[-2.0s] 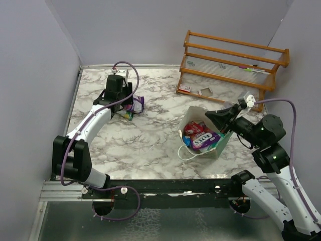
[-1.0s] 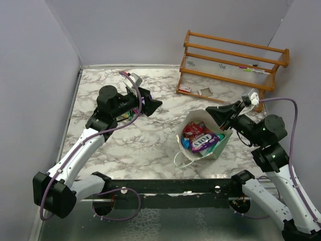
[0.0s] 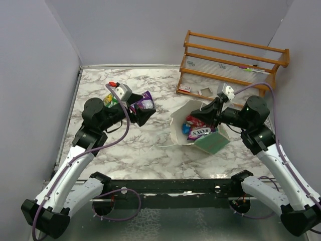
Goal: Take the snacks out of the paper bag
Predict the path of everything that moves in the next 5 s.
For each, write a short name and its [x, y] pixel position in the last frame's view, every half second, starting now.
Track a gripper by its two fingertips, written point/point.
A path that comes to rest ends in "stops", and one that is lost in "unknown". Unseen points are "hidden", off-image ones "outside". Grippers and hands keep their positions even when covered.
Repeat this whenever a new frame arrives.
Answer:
green paper bag: [199, 127] [195, 131] [195, 132] [197, 132] [197, 135] [196, 136] [196, 136] [195, 135] [195, 139] [196, 135] [196, 132]
small red snack packet: [194, 120] [190, 121] [189, 122] [189, 122] [188, 124] [186, 126] hidden hidden hidden [185, 122] [156, 109]
purple Fox's berries candy bag: [200, 131] [198, 133] [196, 133] [196, 133] [194, 134] [193, 136] [194, 136] [195, 135] [193, 139] [195, 136] [197, 133]
small blue snack packet: [186, 129] [184, 131] [183, 132] [183, 132] [182, 133] [182, 134] hidden hidden hidden [182, 139] [182, 137]
robot's left gripper: [144, 96]/[156, 109] [155, 114]/[162, 128] [171, 131]/[177, 142] [179, 132]/[186, 139] [178, 137]/[184, 144] [173, 134]/[181, 141] [179, 125]/[187, 137] [185, 115]/[194, 129] [187, 126]/[189, 130] [185, 125]/[187, 127] [170, 124]/[171, 126]
robot's right gripper: [191, 113]/[191, 113] [186, 126]/[186, 126] [187, 141]/[187, 141] [186, 128]/[186, 128] [177, 107]/[177, 107] [173, 123]/[173, 123] [178, 124]/[178, 124] [181, 122]/[181, 122] [182, 121]/[182, 121] [187, 114]/[187, 114] [191, 109]/[191, 109]

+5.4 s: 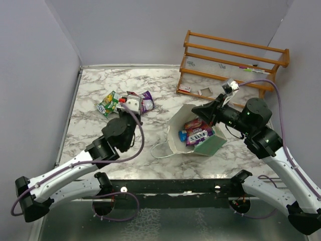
green paper bag: [195, 131] [194, 133] [192, 137] [192, 137] [194, 134] [198, 128] [183, 116] [180, 94] [198, 110] [190, 125] [191, 125]
small red snack packet: [129, 97] hidden [128, 124] [128, 124] [128, 124] [128, 124] hidden [128, 124] stops
purple Fox's berries candy bag: [198, 132] [197, 134] [195, 138] [194, 138] [197, 134] [199, 129] hidden [180, 93] [198, 108] [190, 125] [190, 124]
small blue snack packet: [183, 136] [182, 137] [181, 139] [180, 139] [182, 137] [184, 134] [169, 120] [166, 95] [187, 117] [179, 125] [179, 125]
robot's left gripper: [137, 101]/[139, 101] [122, 110]/[124, 109] [120, 118]/[132, 117] [132, 111]/[145, 113] [158, 120]/[168, 128] [153, 113]/[165, 121] [148, 115]/[160, 123] [140, 112]/[153, 121] [140, 111]/[154, 119] [156, 120]/[164, 128] [171, 137]/[179, 145]
robot's right gripper: [192, 109]/[192, 109] [189, 114]/[189, 114] [183, 124]/[183, 124] [181, 142]/[181, 142] [189, 117]/[189, 117] [200, 103]/[200, 103] [185, 75]/[185, 75] [200, 59]/[200, 59] [178, 91]/[178, 91] [181, 113]/[181, 113] [182, 108]/[182, 108]

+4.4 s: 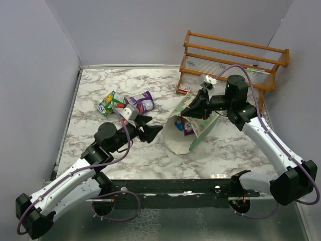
green paper bag: [190, 125] [191, 125] [193, 125] [194, 128] [193, 128] [190, 128] [190, 129] [194, 130] [199, 131] [198, 133] [195, 144]
purple Fox's berries candy bag: [190, 125] [190, 124] [191, 120] [192, 121] [191, 121] [189, 121] [186, 123] [188, 126] [157, 106] [128, 105] [127, 126]
small blue snack packet: [179, 125] [179, 125] [180, 126] hidden hidden [177, 130] hidden hidden [193, 142] [191, 143] [183, 146]
teal Fox's candy bag: hidden hidden hidden hidden hidden [199, 124] [197, 125] [194, 122] [200, 124] [199, 127] [196, 138]
robot's left gripper: [153, 118]/[163, 126] [170, 137]/[179, 146] [180, 136]/[184, 140] [189, 129]/[194, 134] [188, 127]/[195, 137] [192, 123]/[193, 124] [189, 123]/[189, 123] [182, 126]/[182, 126] [145, 103]/[145, 103] [119, 103]/[119, 103] [124, 116]/[135, 117]
robot's right gripper: [181, 114]/[181, 114] [182, 108]/[182, 108] [185, 104]/[185, 104] [185, 104]/[185, 104] [186, 105]/[186, 105] [188, 107]/[188, 107] [190, 108]/[190, 108] [197, 102]/[197, 102] [203, 100]/[203, 100] [203, 99]/[203, 99] [189, 127]/[189, 127]

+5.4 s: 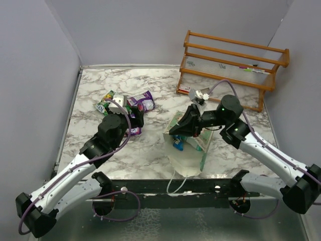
green paper bag: [188, 144] [182, 144] [183, 143] [182, 141] [182, 140] [183, 139] [184, 137] [181, 131] [184, 130] [191, 127] [204, 123]
small blue snack packet: [178, 144] [173, 140] [173, 139] [175, 134] [176, 131] [177, 129] [177, 126] [176, 122] [178, 114] [158, 93] hidden
teal Fox's candy bag: [191, 140] hidden hidden hidden hidden hidden [190, 141] [184, 137] [182, 135] [191, 131] hidden
robot's left gripper: [127, 109]/[143, 110] [130, 116]/[143, 120] [158, 139]/[164, 145] [168, 147]/[172, 150] [172, 140]/[180, 147] [170, 132]/[179, 140] [175, 133]/[176, 135] [173, 128]/[175, 129] [173, 129]/[174, 130] [156, 98]/[158, 99] [119, 99]/[121, 99]
robot's right gripper: [169, 132]/[169, 132] [162, 116]/[162, 116] [166, 111]/[166, 111] [170, 111]/[170, 111] [172, 110]/[172, 110] [174, 111]/[174, 111] [178, 110]/[178, 110] [182, 109]/[182, 109] [186, 107]/[186, 107] [205, 92]/[205, 92] [208, 85]/[208, 85]

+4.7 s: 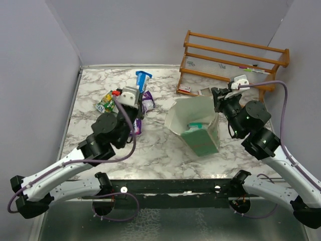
green paper bag: [195, 125] [201, 124] [184, 126] [184, 125] [199, 114] [204, 103] [190, 115] [189, 126] stops
small blue snack packet: [142, 81] hidden hidden hidden hidden hidden hidden [107, 126] stops
teal Fox's candy bag: [197, 129] hidden [186, 128] [186, 130] [192, 126] hidden hidden [185, 128] [186, 127] stops
robot's left gripper: [140, 91]/[142, 92] [113, 112]/[115, 112] [114, 125]/[116, 125] [110, 127]/[122, 120] [111, 122]/[124, 115] [112, 121]/[125, 115] [124, 115]/[137, 113] [149, 123]/[157, 129] [178, 151]/[187, 160] [175, 134]/[186, 139] [176, 128]/[191, 134]
robot's right gripper: [213, 87]/[213, 87] [189, 84]/[189, 84] [160, 115]/[160, 115] [178, 103]/[178, 103] [224, 71]/[224, 71] [209, 63]/[209, 63] [172, 128]/[172, 128] [178, 119]/[178, 119] [179, 111]/[179, 111] [182, 109]/[182, 109] [182, 109]/[182, 109]

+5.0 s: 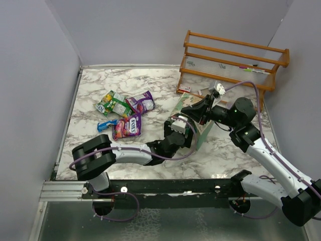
green paper bag: [190, 124] [189, 121] [191, 125] [187, 129] [187, 125] [187, 123] [188, 124] [189, 123] [190, 123] [190, 126] [189, 132]
purple Fox's berries candy bag: [127, 126] [127, 126] [127, 126] [127, 126] [127, 126] [127, 126] [127, 128] [126, 138] [125, 148] [126, 150] [127, 150]
small blue snack packet: [107, 126] [107, 126] [107, 126] [107, 126] [107, 126] hidden hidden hidden [105, 135] [104, 134] [102, 133]
teal Fox's candy bag: [187, 126] hidden [188, 128] [187, 129] [166, 124] [139, 108] [127, 103] [128, 111] [129, 119] stops
robot's left gripper: [176, 128]/[191, 134] [174, 123]/[185, 126] [185, 125]/[185, 125] [183, 128]/[183, 128] [160, 117]/[160, 118] [132, 92]/[132, 92] [133, 90]/[133, 90] [114, 111]/[115, 111] [112, 107]/[126, 102] [122, 102]/[135, 101] [150, 116]/[159, 124]
robot's right gripper: [182, 109]/[182, 109] [182, 109]/[182, 109] [184, 109]/[184, 109] [185, 107]/[185, 107] [195, 100]/[195, 100] [196, 102]/[196, 102] [199, 103]/[199, 103] [196, 104]/[196, 104] [196, 104]/[196, 104] [196, 105]/[196, 105] [187, 118]/[187, 118]

